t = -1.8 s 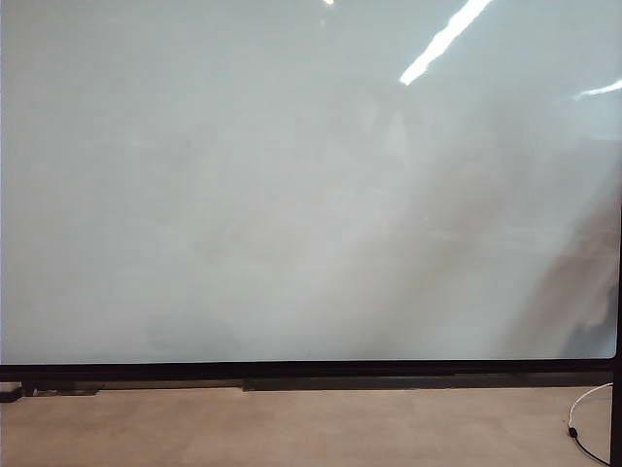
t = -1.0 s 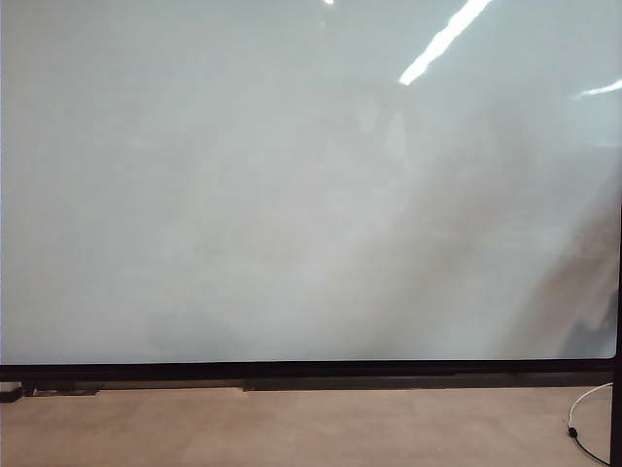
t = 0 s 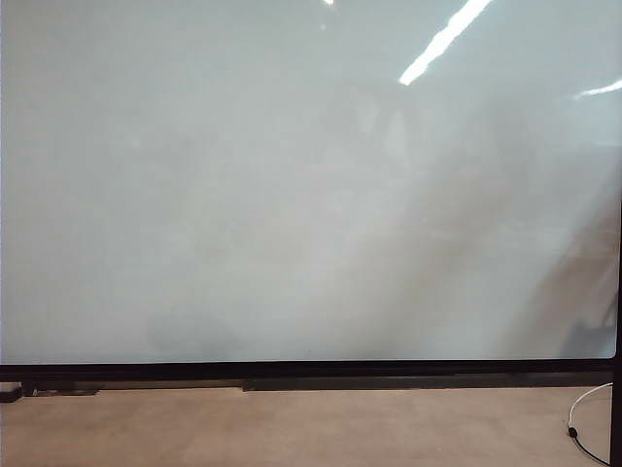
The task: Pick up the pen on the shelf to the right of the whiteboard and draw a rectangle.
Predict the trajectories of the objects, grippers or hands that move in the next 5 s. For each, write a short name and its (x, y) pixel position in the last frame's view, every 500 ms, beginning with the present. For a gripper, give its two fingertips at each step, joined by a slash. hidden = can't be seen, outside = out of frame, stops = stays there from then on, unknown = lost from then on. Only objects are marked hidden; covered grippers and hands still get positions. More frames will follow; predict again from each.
white marker pen: hidden hidden hidden hidden hidden hidden hidden (620, 39) (522, 55) (439, 132) (407, 163)
robot's right gripper: outside outside outside outside outside outside outside outside (542, 41)/(546, 42) (447, 109)/(450, 109) (412, 146)/(416, 146)

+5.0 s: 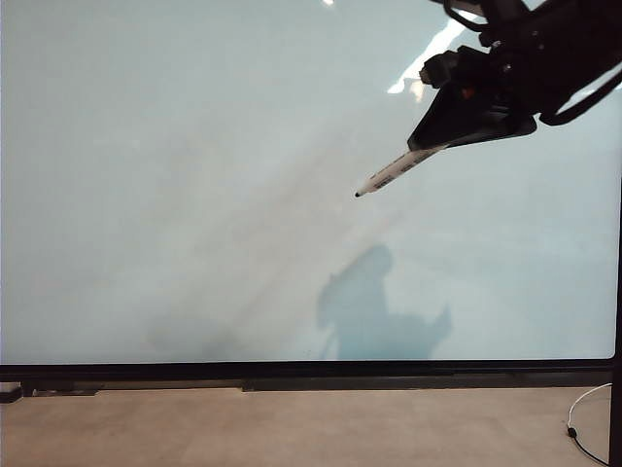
white marker pen: (407, 162) (406, 188) (399, 202) (390, 205) (383, 200) (381, 199) (379, 191) (377, 187) (377, 168) (379, 141) (379, 128)
robot's right gripper: (413, 146)/(416, 146) (409, 174)/(412, 173) (403, 175)/(406, 174) (398, 176)/(400, 174) (383, 185)/(385, 184) (385, 182)/(387, 180) (382, 170)/(384, 168) (377, 169)/(379, 167) (379, 149)/(381, 148) (382, 124)/(384, 122) (384, 110)/(386, 108)

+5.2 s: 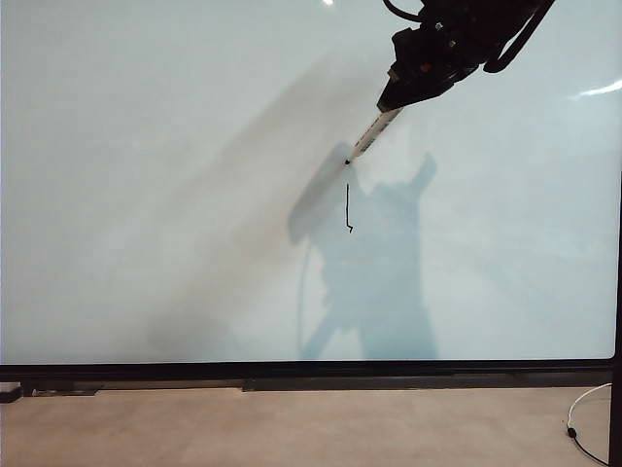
white marker pen: (379, 125) (378, 126) (380, 134) (386, 128) (397, 138) (397, 146) (397, 148) (395, 148) (392, 148) (396, 147) (417, 142)
robot's right gripper: (383, 106)/(385, 104) (383, 103)/(385, 101) (378, 113)/(381, 112) (393, 105)/(397, 107) (411, 128)/(414, 129) (409, 129)/(412, 130) (410, 133)/(413, 134) (410, 132)/(413, 133) (405, 133)/(408, 134) (412, 132)/(415, 133) (435, 122)/(439, 123)

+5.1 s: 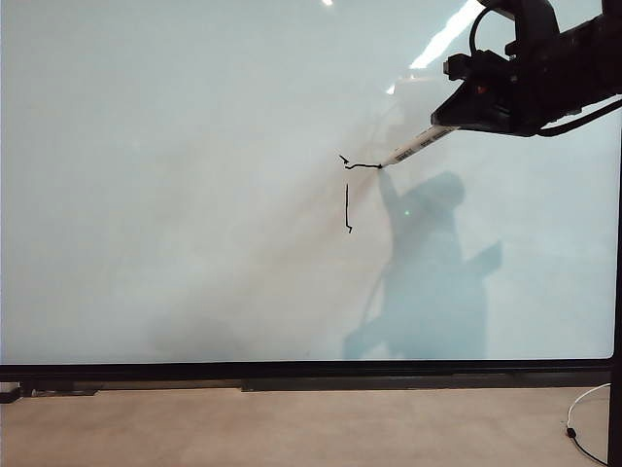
white marker pen: (423, 141) (449, 141) (437, 161) (414, 183) (393, 197) (389, 199) (386, 201) (390, 205) (394, 206) (402, 204) (419, 202)
robot's right gripper: (441, 121)/(444, 122) (465, 118)/(468, 118) (461, 125)/(465, 125) (425, 163)/(428, 164) (406, 176)/(409, 177) (400, 185)/(403, 186) (399, 181)/(402, 182) (402, 186)/(405, 187) (408, 186)/(411, 187) (416, 186)/(419, 187) (428, 179)/(431, 180)

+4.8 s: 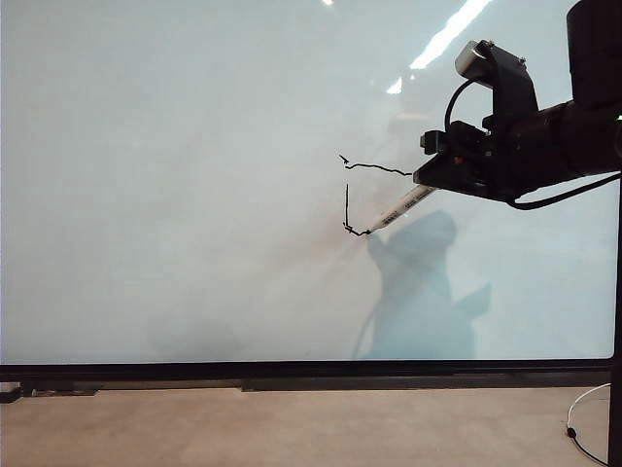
white marker pen: (408, 202) (435, 201) (454, 199) (463, 197) (470, 192) (460, 195) (448, 193) (444, 183) (442, 186) (442, 170) (443, 152)
robot's right gripper: (422, 180)/(425, 180) (444, 181)/(447, 181) (468, 176)/(471, 177) (471, 164)/(475, 165) (474, 162)/(477, 161) (468, 161)/(470, 159) (447, 168)/(449, 166) (443, 168)/(445, 166) (440, 163)/(442, 161) (442, 145)/(444, 144) (444, 123)/(446, 121)

